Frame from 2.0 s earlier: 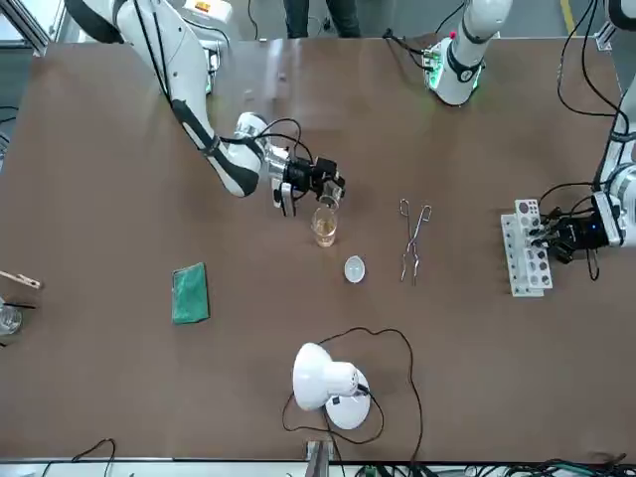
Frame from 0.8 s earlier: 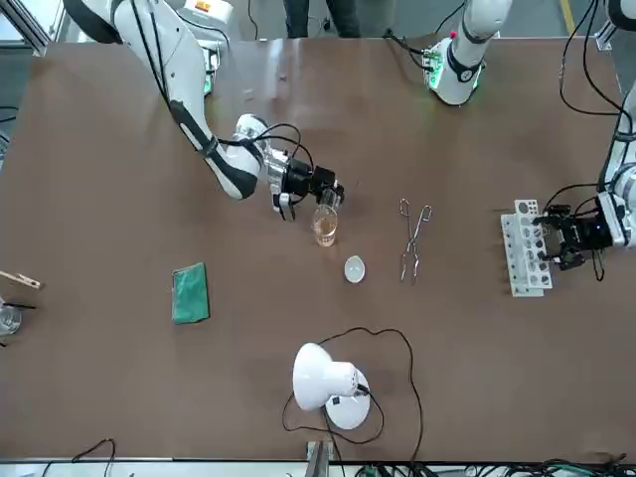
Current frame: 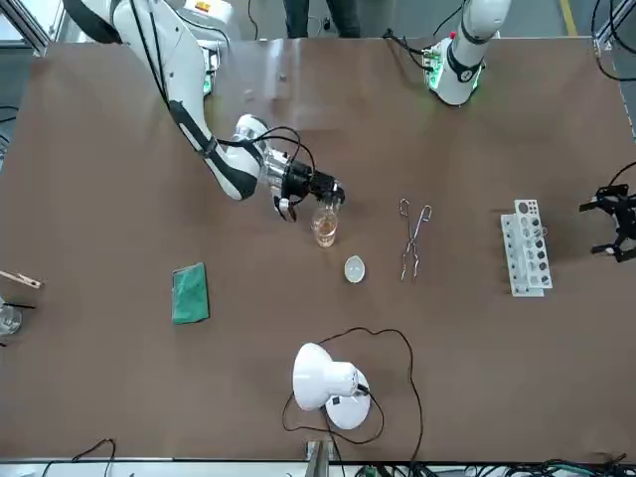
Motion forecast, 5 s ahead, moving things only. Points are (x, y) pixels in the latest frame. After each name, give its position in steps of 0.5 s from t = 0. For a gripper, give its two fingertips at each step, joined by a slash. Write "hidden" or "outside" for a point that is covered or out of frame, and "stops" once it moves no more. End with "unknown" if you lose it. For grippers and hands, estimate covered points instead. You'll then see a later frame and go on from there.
small clear glass beaker: (331, 202) (332, 201) (333, 200) (333, 200) (333, 200) (331, 202) (323, 210) (306, 218) (289, 226) (248, 220) (206, 214)
left gripper: (344, 197)/(338, 204) (344, 197)/(339, 203) (345, 197)/(339, 202) (345, 197)/(340, 201) (345, 198)/(340, 201) (343, 200)/(337, 204) (335, 205)/(327, 217) (319, 210)/(310, 227) (304, 216)/(292, 237) (262, 211)/(253, 232) (221, 207)/(215, 226)
right gripper: (579, 208)/(591, 250) (588, 204)/(600, 252) (569, 211)/(588, 261) (554, 216)/(583, 260) (549, 223)/(587, 255) (561, 230)/(605, 248) (581, 225)/(628, 239) (584, 220)/(631, 232) (587, 215)/(634, 226) (582, 208)/(630, 217) (576, 201)/(626, 208)

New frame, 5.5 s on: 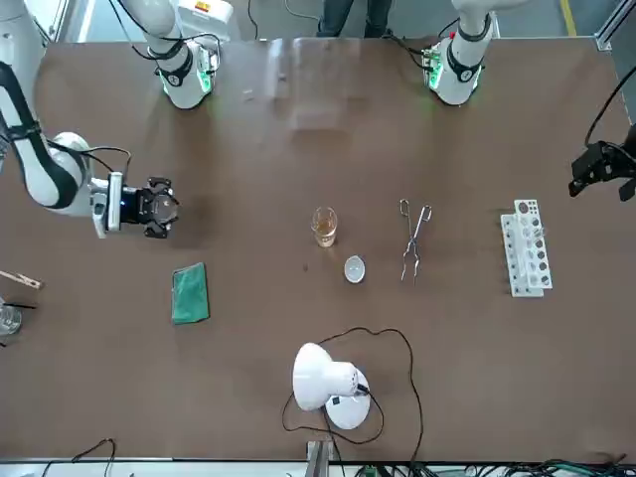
left gripper: (179, 203)/(176, 220) (170, 202)/(168, 218) (168, 207)/(169, 224) (171, 208)/(172, 224) (174, 206)/(175, 222) (176, 204)/(178, 221) (178, 201)/(180, 223) (179, 197)/(182, 224) (180, 195)/(183, 225) (180, 191)/(184, 223) (173, 186)/(178, 218)

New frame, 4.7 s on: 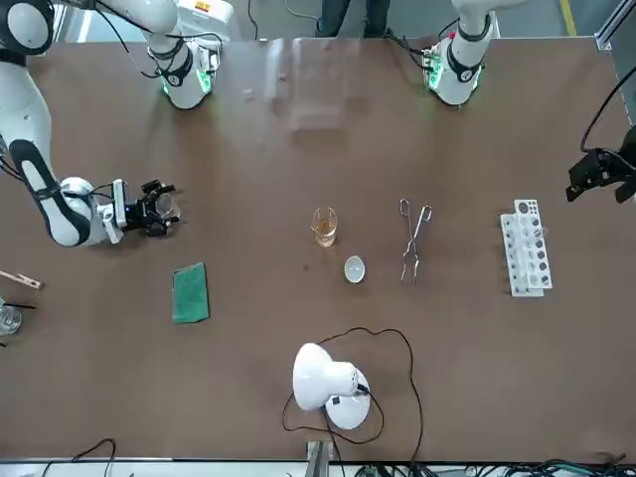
left gripper: (180, 190)/(185, 222) (170, 184)/(175, 216) (166, 181)/(171, 214) (148, 176)/(153, 214) (137, 171)/(142, 214) (130, 175)/(131, 219) (132, 184)/(126, 227) (134, 194)/(124, 234) (140, 203)/(122, 234) (144, 211)/(118, 233) (124, 209)/(90, 223)

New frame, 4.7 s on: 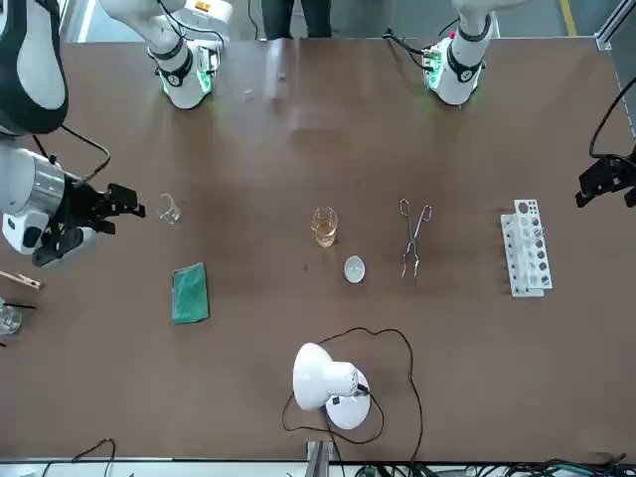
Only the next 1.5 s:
left gripper: (145, 214)/(115, 231) (109, 207)/(73, 218) (75, 202)/(35, 207) (64, 197)/(22, 199)

